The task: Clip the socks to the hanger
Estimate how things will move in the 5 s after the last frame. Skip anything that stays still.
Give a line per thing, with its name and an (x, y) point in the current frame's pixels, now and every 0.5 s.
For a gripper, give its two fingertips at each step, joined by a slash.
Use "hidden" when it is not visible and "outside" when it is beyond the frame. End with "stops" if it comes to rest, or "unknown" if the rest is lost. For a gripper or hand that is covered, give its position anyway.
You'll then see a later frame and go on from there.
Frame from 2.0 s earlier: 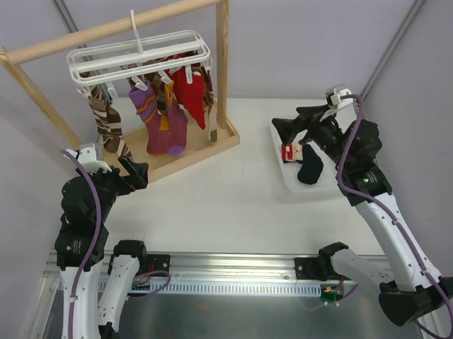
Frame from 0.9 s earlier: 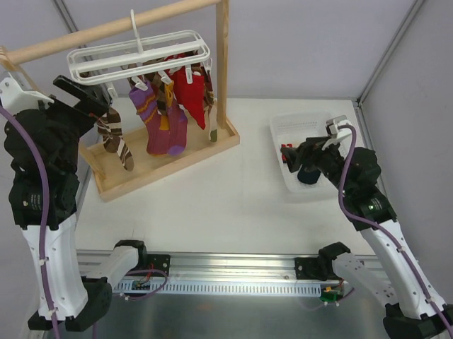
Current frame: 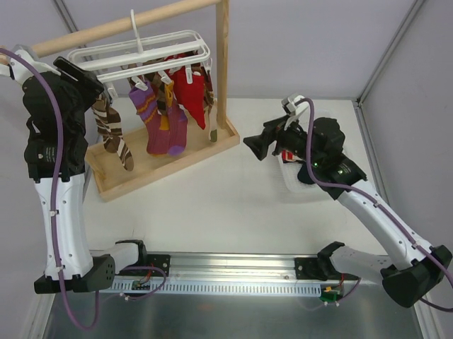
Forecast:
robot's left gripper: (78, 85)/(91, 72) (82, 88)/(88, 81) (91, 97)/(93, 94) (95, 97)/(97, 94) (97, 95)/(99, 92) (96, 94)/(98, 91) (98, 94)/(101, 91) (98, 94)/(101, 92) (119, 102)/(133, 101) (141, 99)/(151, 96) (132, 102)/(144, 98)
robot's right gripper: (244, 139)/(263, 124) (205, 132)/(220, 114) (161, 122)/(173, 108) (140, 111)/(152, 99) (128, 110)/(140, 98) (123, 106)/(135, 96) (126, 98)/(133, 93) (124, 99)/(127, 96) (136, 112)/(138, 110) (144, 110)/(146, 108) (146, 114)/(148, 111)

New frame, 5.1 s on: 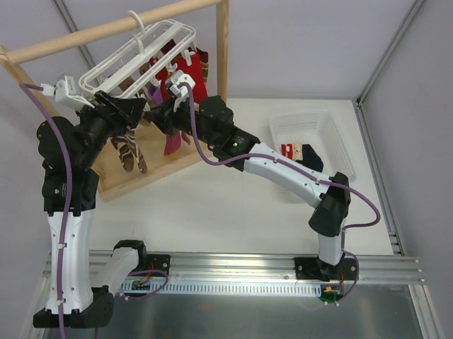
robot's left gripper: (130, 102)/(143, 97) (134, 100)/(146, 95) (133, 96)/(146, 91) (127, 92)/(140, 86) (130, 87)/(136, 84) (129, 86)/(133, 84) (129, 88)/(133, 86) (132, 92)/(135, 89) (133, 94)/(135, 91) (131, 94)/(133, 91) (129, 97)/(134, 92)
robot's right gripper: (146, 114)/(148, 111) (146, 119)/(146, 119) (143, 111)/(146, 109) (137, 107)/(140, 103) (148, 112)/(152, 108) (159, 109)/(167, 101) (180, 110)/(193, 98) (144, 106)/(155, 92) (138, 99)/(147, 88) (132, 98)/(138, 91) (133, 100)/(134, 98)

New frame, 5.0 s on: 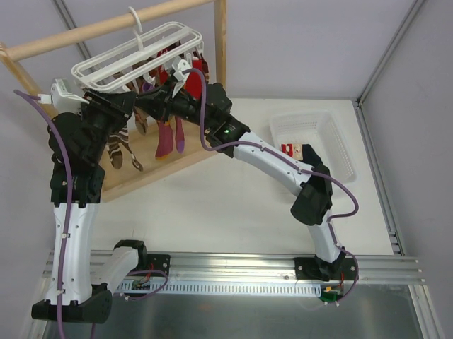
robot's right gripper: (133, 100)/(134, 98) (136, 103)/(137, 101) (136, 104)/(137, 102) (136, 104)/(138, 102) (137, 105)/(138, 103) (136, 116)/(144, 102) (223, 108)/(242, 97) (298, 133)/(317, 137) (297, 147)/(308, 150) (288, 144)/(300, 147) (288, 145)/(296, 146)

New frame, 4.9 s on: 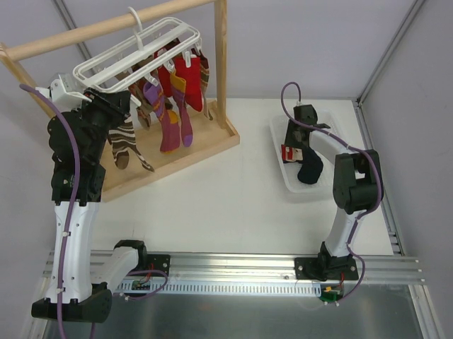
navy sock with red cuff: (304, 162) (305, 163) (305, 161) (276, 140) (208, 118) (181, 112) (174, 113) (167, 117) (169, 117) (165, 116) (164, 115)
robot's left gripper: (124, 93)/(127, 91) (123, 93)/(127, 90) (124, 92)/(127, 90) (127, 92)/(130, 90) (131, 89)/(135, 87) (137, 86)/(140, 85) (137, 88)/(141, 87) (137, 88)/(141, 88) (137, 90)/(141, 90) (137, 93)/(141, 93) (135, 94)/(140, 94)
robot's right gripper: (288, 145)/(296, 146) (289, 148)/(295, 149) (294, 141)/(294, 141) (291, 123)/(291, 123) (216, 100)/(216, 100) (173, 94)/(173, 94) (165, 92)/(165, 92) (160, 96)/(160, 96) (158, 95)/(158, 95) (154, 94)/(154, 94) (153, 93)/(153, 93)

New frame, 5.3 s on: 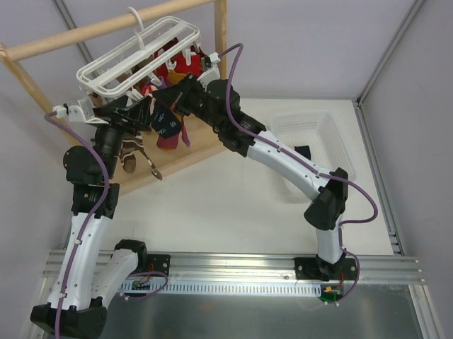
navy sock with red cuff: (163, 115) (152, 117) (140, 119) (139, 120) (138, 123) (138, 122) (132, 120) (139, 122) (152, 126) (159, 128) hidden
robot's left gripper: (126, 95)/(147, 95) (108, 93)/(135, 91) (78, 82)/(111, 69) (89, 83)/(115, 71) (84, 92)/(111, 79) (96, 96)/(102, 92) (104, 96)/(108, 93) (92, 100)/(108, 90) (78, 84)/(99, 70) (97, 85)/(106, 79) (112, 93)/(117, 88)
robot's right gripper: (153, 93)/(153, 93) (152, 103)/(162, 105) (176, 112)/(194, 107) (196, 117)/(214, 110) (198, 116)/(216, 109) (189, 107)/(206, 101) (171, 66)/(186, 66) (174, 57)/(187, 59) (183, 48)/(195, 50) (176, 68)/(190, 65) (164, 92)/(179, 83)

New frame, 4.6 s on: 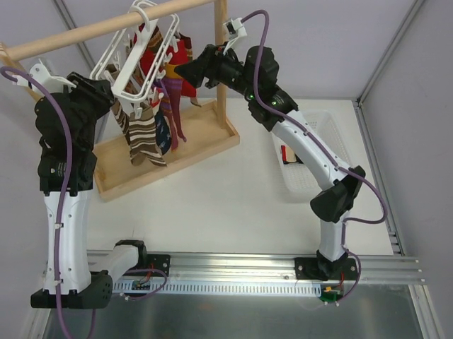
white clip hanger: (137, 54) (142, 51) (147, 48) (148, 48) (155, 48) (156, 53) (156, 54) (161, 54) stops
robot's left gripper: (100, 86)/(107, 80) (118, 92)/(123, 88) (129, 92)/(133, 89) (129, 93)/(134, 90) (118, 98)/(139, 90) (127, 78)/(150, 75) (154, 78)/(173, 82) (171, 81)/(187, 88) (178, 75)/(186, 78) (181, 78)/(185, 78) (183, 80)/(186, 79)
robot's right gripper: (175, 69)/(189, 65) (159, 104)/(175, 92) (163, 118)/(181, 102) (163, 110)/(174, 102) (176, 100)/(180, 98) (203, 84)/(208, 82) (215, 71)/(221, 68) (214, 71)/(220, 69) (211, 76)/(222, 71) (221, 86)/(240, 77) (203, 107)/(217, 95)

